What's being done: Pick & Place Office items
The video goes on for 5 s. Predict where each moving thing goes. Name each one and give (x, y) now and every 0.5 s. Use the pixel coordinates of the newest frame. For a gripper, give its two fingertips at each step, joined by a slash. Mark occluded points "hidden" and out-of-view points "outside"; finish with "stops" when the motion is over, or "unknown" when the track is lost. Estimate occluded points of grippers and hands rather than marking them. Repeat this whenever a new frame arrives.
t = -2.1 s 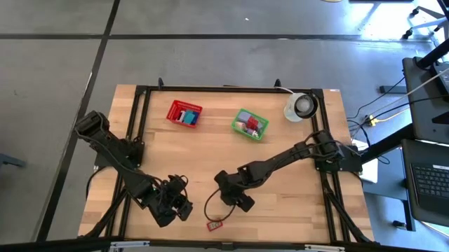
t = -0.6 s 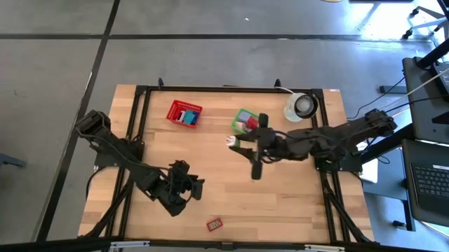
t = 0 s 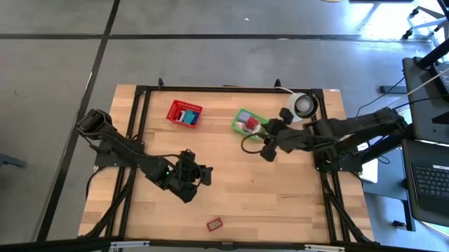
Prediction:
small red box: (215, 225) (215, 225) (215, 225) (215, 225) (215, 225) (215, 225) (215, 225) (215, 224) (215, 223) (220, 211) (227, 181)
robot's left gripper: (206, 167)/(213, 168) (208, 160)/(214, 162) (210, 152)/(216, 155) (210, 157)/(217, 161) (217, 194)/(219, 201) (213, 218)/(215, 230) (217, 218)/(216, 233) (212, 219)/(212, 234) (212, 218)/(212, 231) (215, 213)/(217, 220) (219, 184)/(223, 191)
robot's right gripper: (256, 132)/(259, 126) (260, 129)/(265, 125) (257, 124)/(262, 122) (254, 128)/(261, 124) (256, 125)/(265, 119) (258, 132)/(266, 125) (260, 141)/(267, 133) (261, 143)/(268, 135) (261, 141)/(269, 133) stops

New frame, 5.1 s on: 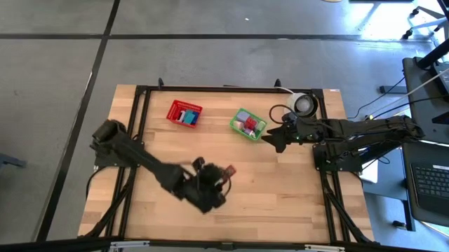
small red box: (228, 174) (239, 145) (229, 121) (199, 106) (188, 103) (184, 111) (187, 110) (188, 114) stops
robot's left gripper: (222, 175)/(226, 182) (235, 144)/(238, 152) (224, 123)/(228, 130) (194, 108)/(198, 114) (185, 105)/(190, 108) (181, 116)/(186, 118) (185, 111)/(190, 114) (188, 115)/(193, 118) (188, 115)/(193, 118) (195, 112)/(200, 116) (189, 110)/(189, 118)
robot's right gripper: (261, 138)/(267, 132) (262, 138)/(267, 132) (264, 126)/(271, 122) (265, 124)/(272, 118) (267, 118)/(275, 112) (267, 118)/(275, 111) (267, 119)/(275, 111) stops

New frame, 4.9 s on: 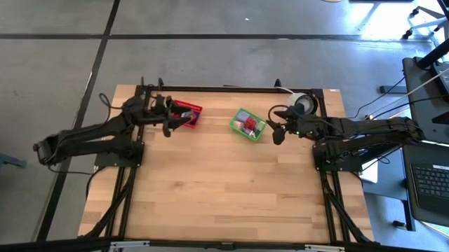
robot's left gripper: (191, 109)/(191, 118) (177, 106)/(176, 113) (157, 104)/(159, 110) (158, 100)/(162, 105) (165, 103)/(168, 108) (166, 107)/(170, 111) stops
robot's right gripper: (266, 121)/(274, 113) (273, 124)/(280, 116) (277, 123)/(284, 114) (269, 129)/(275, 122) (269, 131)/(274, 125) (271, 133)/(276, 127) (271, 132)/(276, 127) (271, 132)/(276, 127) (279, 125)/(282, 120) (296, 114)/(295, 110) (297, 112)/(296, 108)

